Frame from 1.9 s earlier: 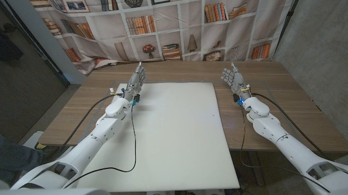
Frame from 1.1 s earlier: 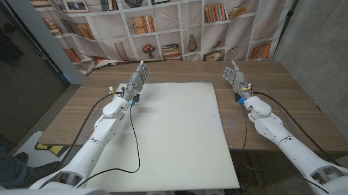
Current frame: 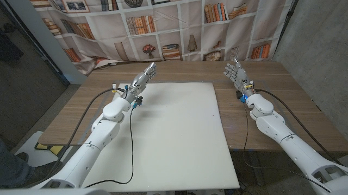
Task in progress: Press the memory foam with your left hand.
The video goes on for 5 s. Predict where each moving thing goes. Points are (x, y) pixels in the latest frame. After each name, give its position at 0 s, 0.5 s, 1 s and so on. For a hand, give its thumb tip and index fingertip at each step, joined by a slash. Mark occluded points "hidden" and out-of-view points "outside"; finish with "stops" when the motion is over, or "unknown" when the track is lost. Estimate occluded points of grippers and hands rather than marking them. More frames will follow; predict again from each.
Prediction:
left robot hand: (153, 62)/(156, 64) (160, 66)/(159, 65) (166, 70)/(163, 66) (172, 74)/(167, 67) (177, 78)/(172, 69) (180, 81)/(174, 71) (183, 84)/(176, 73) (186, 87)/(179, 76) (188, 91)/(181, 79) (191, 94)/(184, 82) (191, 97)/(185, 84)

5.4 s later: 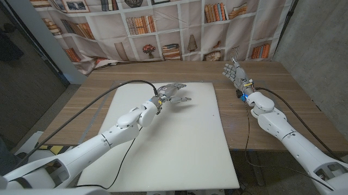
left robot hand: (191, 99)/(186, 86) (192, 102)/(188, 89) (192, 103)/(188, 92) (192, 105)/(187, 93) (192, 106)/(187, 94) (192, 106)/(187, 95) (193, 106)/(188, 95) (193, 106)/(188, 95) (193, 105)/(188, 94) (193, 104)/(188, 93) (193, 102)/(188, 91)

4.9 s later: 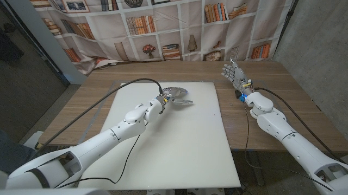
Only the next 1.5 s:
left robot hand: (193, 102)/(188, 92) (193, 99)/(187, 88) (193, 96)/(188, 86) (194, 92)/(188, 81)

